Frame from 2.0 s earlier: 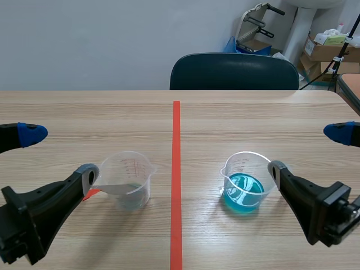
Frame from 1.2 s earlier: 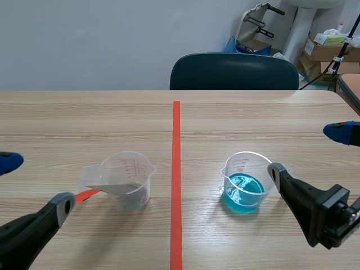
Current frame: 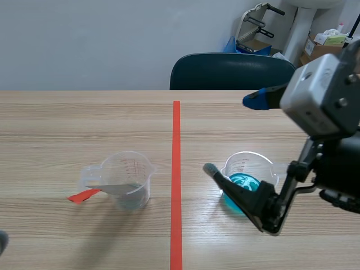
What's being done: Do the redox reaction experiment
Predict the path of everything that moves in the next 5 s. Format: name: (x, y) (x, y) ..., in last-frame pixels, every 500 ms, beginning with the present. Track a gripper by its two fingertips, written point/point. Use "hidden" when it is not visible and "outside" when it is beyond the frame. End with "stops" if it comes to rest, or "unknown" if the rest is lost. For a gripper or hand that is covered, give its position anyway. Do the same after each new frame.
metal strip with red tape tab: (109, 190) (109, 190) (109, 190) (109, 190) hidden (112, 159) (105, 126) (85, 97) (78, 90) stops
robot's right gripper: (213, 162)/(250, 103) (129, 207)/(157, 125) (80, 206)/(108, 135) (76, 198)/(105, 132) (92, 167)/(100, 150) (104, 138)/(104, 137) (86, 92)/(87, 91) (53, 32)/(55, 31) (46, 27)/(47, 26) stops

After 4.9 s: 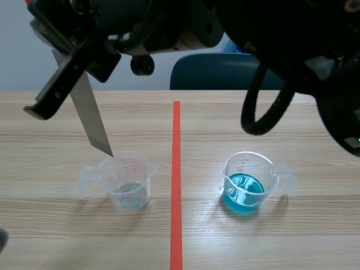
metal strip with red tape tab: (79, 92) (79, 92) (79, 92) (78, 91) (78, 91) (78, 91) (76, 90) (112, 87) (189, 89) (245, 100) (267, 111)
robot's right gripper: (47, 29)/(48, 27) (47, 29)/(49, 27) (47, 29)/(48, 27) (46, 28)/(48, 26) (46, 28)/(48, 26) (46, 28)/(48, 26) (46, 28)/(48, 26) (85, 31)/(86, 29) (188, 38)/(189, 36) (252, 33)/(252, 31) (275, 65)/(275, 63)

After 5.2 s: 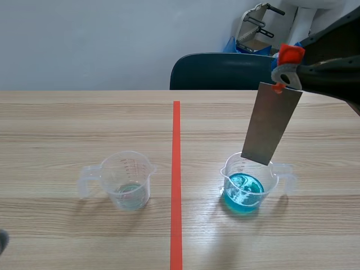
metal strip with red tape tab: (272, 115) (273, 103) stops
robot's right gripper: (281, 69)/(281, 67) (285, 53)/(285, 51) (285, 55)/(285, 53) stops

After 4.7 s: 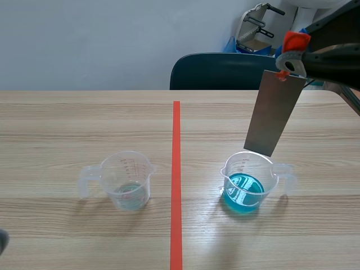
robot's left gripper: outside outside/(17, 210) (83, 168)/(92, 177) (178, 143)/(178, 143) (205, 151)/(205, 151) (220, 151)/(220, 151) (216, 151)/(216, 151) (172, 187)/(187, 205) (155, 178)/(199, 227) stops

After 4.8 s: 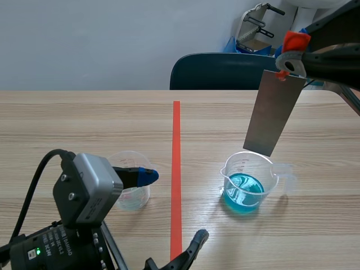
metal strip with red tape tab: (276, 105) (276, 105) (276, 105) (276, 105) (276, 105) (276, 105) (272, 110) (268, 120) (264, 149) (260, 165) (254, 165)
robot's right gripper: (285, 55)/(285, 54) (285, 55)/(285, 54) (285, 56)/(285, 54) (285, 56)/(285, 54) (285, 56)/(285, 54) (285, 56)/(285, 54) (285, 56)/(285, 54) (271, 85)/(271, 83) (270, 112)/(270, 111) (265, 140)/(265, 138) (255, 137)/(255, 136)

